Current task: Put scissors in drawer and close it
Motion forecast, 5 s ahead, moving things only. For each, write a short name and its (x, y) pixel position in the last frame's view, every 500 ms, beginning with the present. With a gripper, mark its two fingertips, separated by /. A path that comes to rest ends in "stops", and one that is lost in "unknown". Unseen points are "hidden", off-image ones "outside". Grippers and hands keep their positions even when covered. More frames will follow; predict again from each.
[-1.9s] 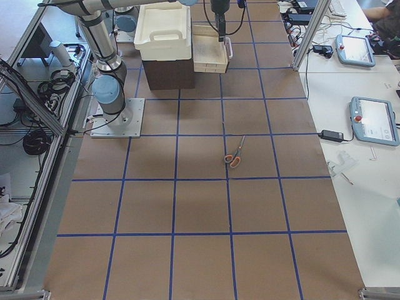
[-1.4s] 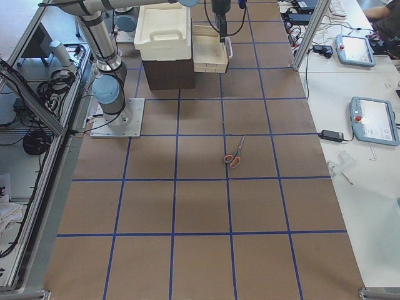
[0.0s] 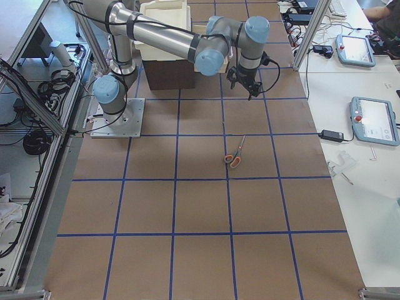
orange-handled scissors: (236, 155) (236, 155) (236, 155) (236, 155) (236, 155) (236, 155) (237, 155) (240, 147) (238, 119) (233, 85) (228, 58)
robot's right gripper: (233, 88)/(249, 98) (235, 122)/(254, 129) (237, 140)/(255, 145) (232, 145)/(250, 148) (229, 150)/(246, 154) (232, 151)/(243, 154) (235, 152)/(240, 153) (239, 146)/(245, 148) (245, 112)/(252, 113) (235, 77)/(242, 78) (224, 53)/(231, 53)

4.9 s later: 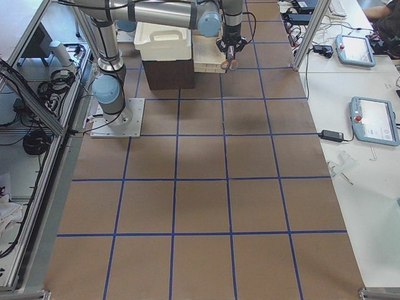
orange-handled scissors: (230, 59) (223, 55) (216, 51) (210, 49) (209, 50) (208, 52) stops
robot's right gripper: (227, 58)/(234, 58) (215, 41)/(221, 41) (211, 40)/(216, 40) (209, 46)/(214, 46) (207, 48)/(212, 48) (206, 50)/(211, 50) (205, 50)/(211, 51) (203, 45)/(217, 46) (210, 35)/(227, 36) (217, 37)/(233, 43) (221, 35)/(231, 45)

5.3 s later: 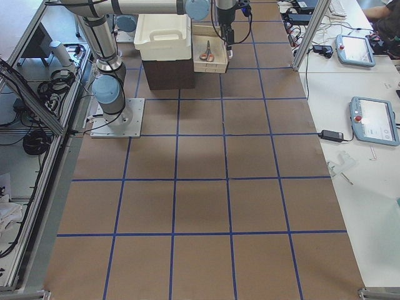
robot's right gripper: (224, 38)/(229, 50) (225, 40)/(225, 53) (223, 35)/(222, 48) (219, 37)/(218, 49) stops

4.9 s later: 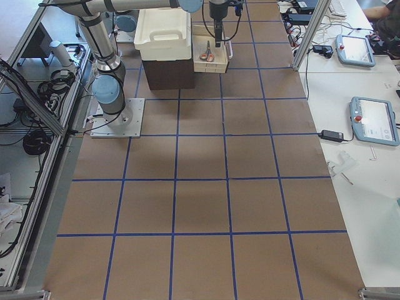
robot's left gripper: outside outside outside outside outside outside/(227, 6) (236, 22)/(241, 31) (241, 41)/(246, 50) (239, 50)/(243, 59) (233, 53)/(236, 62) (227, 52)/(229, 62)

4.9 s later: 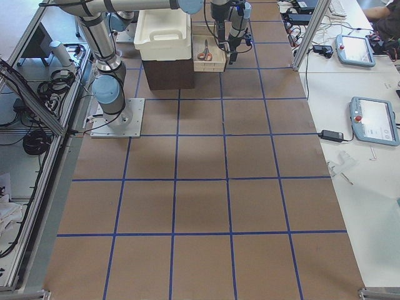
orange-handled scissors: (205, 52) (200, 52) (195, 52) (192, 52) hidden hidden hidden hidden hidden hidden hidden
wooden drawer with white handle: (208, 48) (203, 48) (197, 48) (192, 47) (186, 47) (181, 47) stops
robot's left gripper: (228, 52)/(230, 62) (225, 51)/(227, 61) (218, 49)/(220, 59) (211, 46)/(214, 56) (205, 43)/(208, 54) (202, 43)/(205, 54) (198, 40)/(201, 52) (204, 39)/(208, 50) (217, 26)/(220, 36) (212, 6)/(214, 15) outside/(211, 5)

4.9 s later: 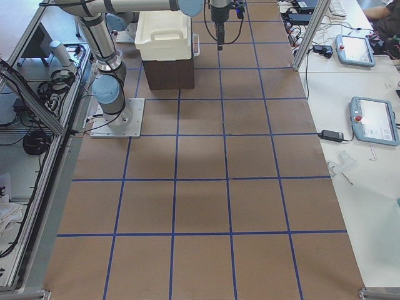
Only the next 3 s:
robot's left gripper: outside/(211, 9) outside outside outside stops

